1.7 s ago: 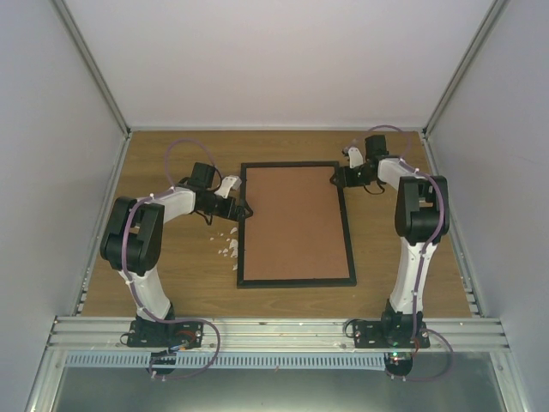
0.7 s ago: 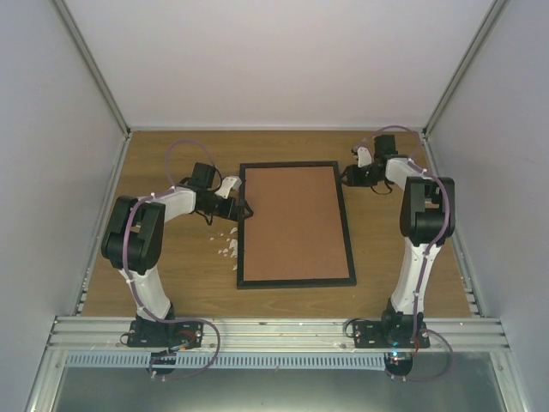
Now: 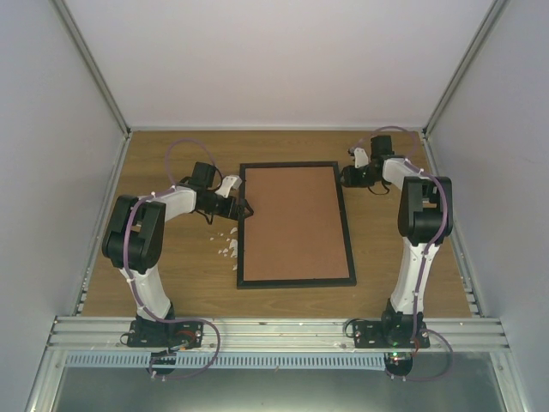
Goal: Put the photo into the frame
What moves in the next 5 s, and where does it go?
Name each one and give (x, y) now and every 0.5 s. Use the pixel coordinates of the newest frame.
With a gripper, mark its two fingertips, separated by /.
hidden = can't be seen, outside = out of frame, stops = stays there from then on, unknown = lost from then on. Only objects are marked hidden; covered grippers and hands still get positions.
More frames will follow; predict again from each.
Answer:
robot's left gripper: (232, 209)/(253, 213) (233, 208)/(253, 213) (238, 192)/(257, 206) (279, 211)/(287, 234) (279, 215)/(288, 238) (279, 215)/(287, 238) (278, 215)/(287, 238) (278, 214)/(288, 236) (278, 213)/(288, 235) (297, 212)/(304, 236) (328, 234)/(331, 258)
robot's right gripper: (336, 181)/(344, 181) (332, 183)/(340, 183) (333, 177)/(343, 177) (337, 177)/(348, 176) (336, 179)/(346, 178) (334, 180)/(342, 178) (333, 181)/(342, 178) (333, 181)/(344, 176) (329, 187)/(341, 182) (347, 215)/(359, 213) (354, 236)/(367, 231)

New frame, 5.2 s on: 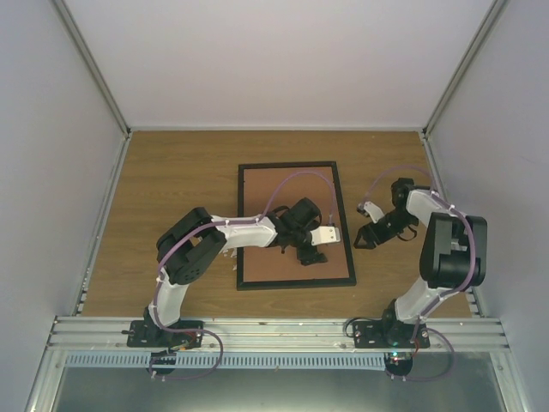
robot's left gripper: (322, 239)/(326, 261) (321, 233)/(325, 253) (300, 224)/(305, 243) (304, 260)/(305, 272) (311, 270)/(311, 278) (312, 272)/(313, 280) (314, 272)/(314, 276) (317, 264)/(317, 264) (309, 266)/(310, 272) (311, 270)/(312, 276) (315, 268)/(315, 275)
robot's right gripper: (355, 246)/(367, 240) (349, 243)/(354, 240) (342, 228)/(351, 220) (329, 242)/(332, 236) (330, 242)/(333, 236) (330, 241)/(333, 236) (330, 240)/(333, 235) (331, 239)/(333, 235) stops

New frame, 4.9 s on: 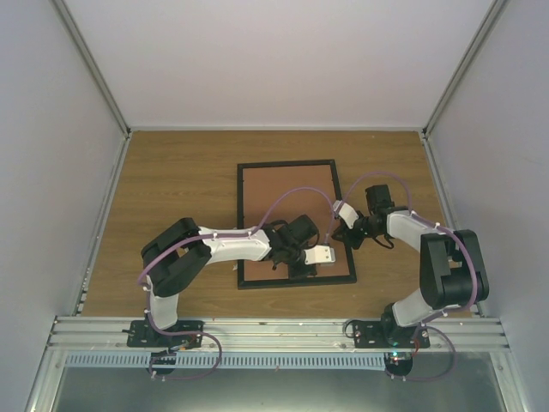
black picture frame with brown backing: (293, 224) (293, 224) (293, 224) (297, 217) (297, 213) (297, 215) (296, 222) (296, 230) (287, 235) (275, 234) (275, 233)
robot's left gripper: (315, 268)/(315, 275) (312, 257)/(314, 269) (261, 199)/(270, 210) (226, 176)/(239, 184) (213, 174)/(229, 181) (210, 150)/(230, 159) (241, 155)/(255, 162) (233, 198)/(242, 204) (199, 197)/(220, 206) (186, 198)/(208, 199) (193, 203)/(212, 206)
robot's right gripper: (333, 237)/(336, 233) (332, 213)/(342, 203) (339, 212)/(351, 207) (341, 201)/(346, 198) (322, 189)/(323, 186) (308, 196)/(314, 186) (338, 204)/(349, 197) (340, 200)/(345, 197) (304, 194)/(306, 190) (292, 188)/(292, 184) (291, 189)/(296, 174)

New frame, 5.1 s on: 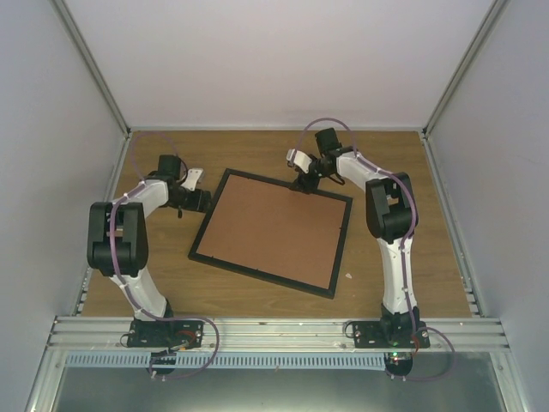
robot's left gripper: (193, 202)/(212, 205) (196, 188)/(213, 191) (207, 187)/(223, 190) (206, 183)/(222, 186) (206, 183)/(222, 187) (209, 184)/(224, 187) (208, 184)/(222, 188) (210, 184)/(222, 191) (206, 184)/(220, 192) (194, 206)/(209, 211) (191, 222)/(206, 227)
robot's right gripper: (290, 189)/(296, 171) (257, 181)/(264, 168) (237, 197)/(238, 194) (236, 200)/(237, 200) (236, 200)/(236, 200) (236, 200)/(236, 200) (236, 200)/(236, 199) (235, 199)/(236, 199) (236, 199)/(236, 199) (235, 207)/(235, 207) (219, 224)/(219, 224)

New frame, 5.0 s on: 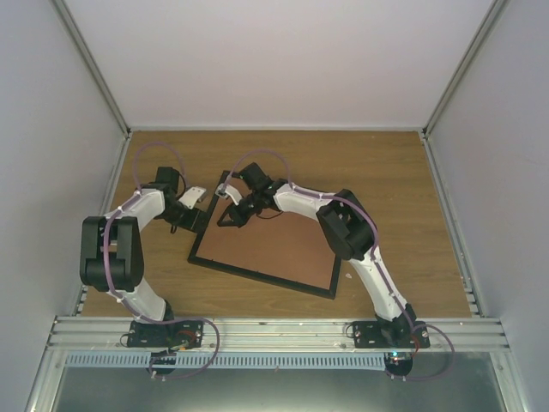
robot's left gripper: (192, 222)/(206, 227) (191, 220)/(205, 223) (193, 220)/(207, 223) (194, 219)/(207, 222) (196, 220)/(209, 224) (199, 217)/(212, 223) (194, 191)/(214, 202) (243, 225)/(249, 249) (272, 272)/(270, 291) (279, 273)/(276, 288) (279, 275)/(278, 277)
robot's right gripper: (219, 224)/(219, 224) (220, 226)/(220, 226) (220, 226)/(220, 226) (220, 226)/(220, 225) (220, 226)/(220, 225) (221, 224)/(222, 224) (235, 200)/(238, 198) (277, 171)/(284, 163) (307, 191)/(315, 183) (321, 194)/(329, 185) (336, 212)/(345, 196)

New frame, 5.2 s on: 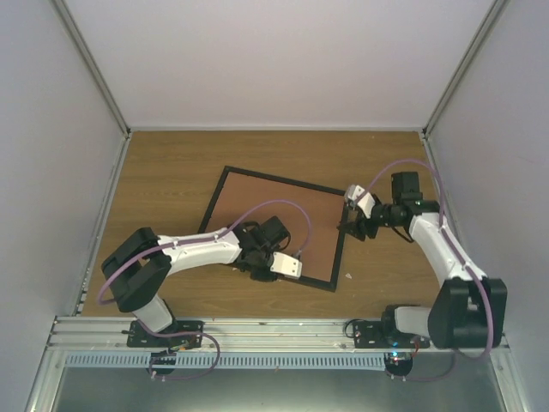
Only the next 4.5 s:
black picture frame with brown backing: (275, 227) (270, 203) (268, 191) stops
robot's left gripper: (278, 270)/(277, 273) (281, 227)/(281, 230) (283, 218)/(283, 222) (280, 211)/(282, 222) (280, 219)/(282, 234) (300, 225)/(301, 238) (300, 230)/(300, 235) (293, 229)/(293, 236) (292, 229)/(293, 233) (294, 228)/(295, 232)
robot's right gripper: (338, 227)/(347, 207) (330, 253)/(334, 225) (319, 232)/(323, 210) (315, 229)/(317, 207) (341, 206)/(353, 189) (347, 200)/(358, 199) (344, 203)/(353, 205) (344, 203)/(352, 206) (340, 210)/(347, 217) (329, 211)/(329, 221)

